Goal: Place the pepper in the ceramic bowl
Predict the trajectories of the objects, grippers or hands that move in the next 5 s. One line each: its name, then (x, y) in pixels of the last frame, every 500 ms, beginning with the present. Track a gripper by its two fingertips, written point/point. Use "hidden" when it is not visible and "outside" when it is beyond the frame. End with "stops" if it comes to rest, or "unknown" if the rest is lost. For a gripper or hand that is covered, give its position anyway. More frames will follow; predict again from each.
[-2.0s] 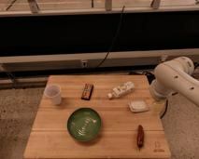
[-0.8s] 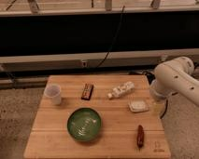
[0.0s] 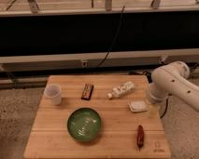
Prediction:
robot's right gripper: (149, 118)/(144, 95) (148, 122)/(143, 99) (146, 125)/(141, 103) (145, 130)/(140, 106) (143, 135)/(137, 112) (143, 139)/(136, 115) (142, 140)/(134, 117) (143, 141)/(134, 119) (143, 143)/(133, 121) (143, 144)/(133, 122) (144, 145)/(133, 124)

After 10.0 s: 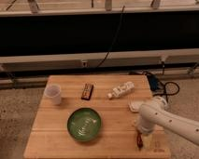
red chili pepper: (141, 136) (141, 136) (141, 136) (141, 136) (140, 136) (140, 136) (139, 136) (139, 135) (138, 134) (137, 134) (137, 133)
robot's right gripper: (145, 147)/(133, 126) (145, 147)/(133, 126) (145, 147)/(133, 126) (145, 147)/(133, 126) (145, 147)/(133, 126) (145, 146)/(133, 127) (145, 146)/(133, 127) (144, 145)/(134, 129) (144, 145)/(134, 129) (141, 141)/(136, 133) (140, 138)/(139, 136)

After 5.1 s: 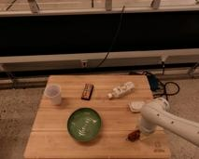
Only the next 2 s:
red chili pepper: (137, 133) (135, 133) (132, 128) (122, 126) (113, 124)
robot's right gripper: (140, 137)/(139, 136) (137, 135)/(136, 134) (132, 130)/(131, 129) (122, 126)/(121, 125) (112, 124)/(110, 123)

